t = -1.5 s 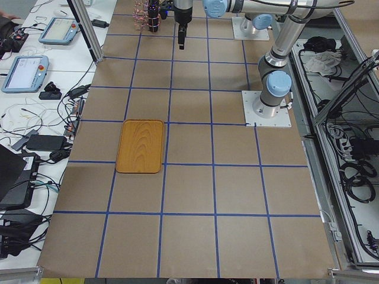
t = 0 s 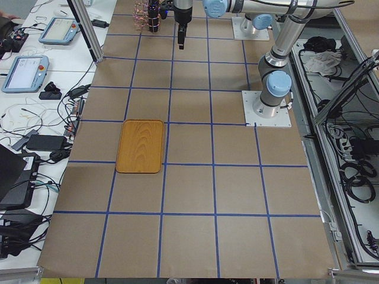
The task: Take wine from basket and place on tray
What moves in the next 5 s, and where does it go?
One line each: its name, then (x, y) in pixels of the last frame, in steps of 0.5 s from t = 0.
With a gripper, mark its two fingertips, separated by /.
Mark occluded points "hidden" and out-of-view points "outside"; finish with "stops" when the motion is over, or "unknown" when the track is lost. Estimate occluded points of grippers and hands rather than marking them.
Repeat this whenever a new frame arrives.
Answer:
robot's right gripper: outside outside outside outside outside outside outside outside outside outside (188, 6)/(188, 3)

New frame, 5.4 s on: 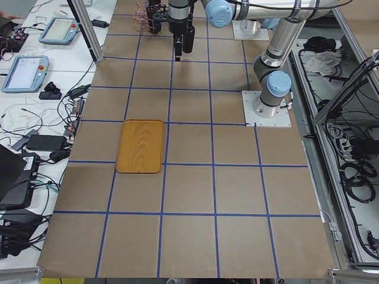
dark wine bottle: (189, 37) (190, 43) (191, 49) stops
robot's left gripper: (178, 61)/(177, 49) (178, 66)/(177, 54) (178, 69)/(177, 57) (178, 69)/(177, 57) (178, 69)/(177, 57) (178, 69)/(177, 57) (178, 69)/(177, 57) (176, 65)/(176, 52) (177, 51)/(178, 39) (182, 37)/(184, 25) (183, 32)/(185, 21)
robot's right gripper: (191, 24)/(191, 20) (192, 32)/(193, 29) (193, 36)/(194, 32) (193, 36)/(194, 33) (194, 38)/(195, 34) (194, 38)/(195, 34) (192, 38)/(195, 29) (186, 25)/(187, 15) (180, 4)/outside outside outside

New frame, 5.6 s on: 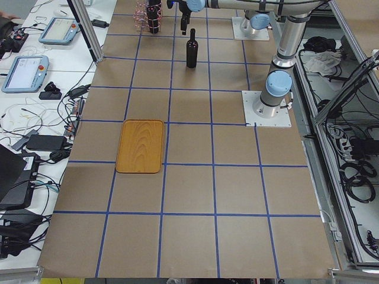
dark wine bottle: (192, 51) (192, 51) (192, 51) (187, 55) (176, 62) (165, 69) (155, 84) (146, 112) (143, 121) (140, 129) (138, 134)
robot's left gripper: (186, 36)/(189, 26) (191, 42)/(194, 33) (192, 42)/(194, 36) (192, 40)/(193, 37) (179, 37)/(181, 34) (162, 54)/(163, 50) (156, 79)/(158, 74) (146, 102)/(147, 96) (142, 117)/(144, 112) (139, 123)/(140, 118) (137, 125)/(139, 119)

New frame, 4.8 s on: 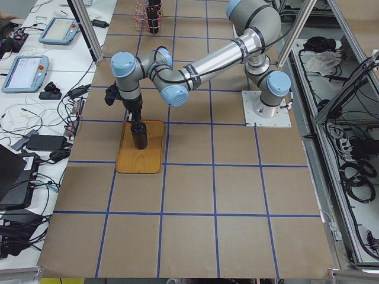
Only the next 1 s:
robot's left gripper: (138, 125)/(139, 119) (137, 123)/(141, 111) (144, 90)/(146, 75)

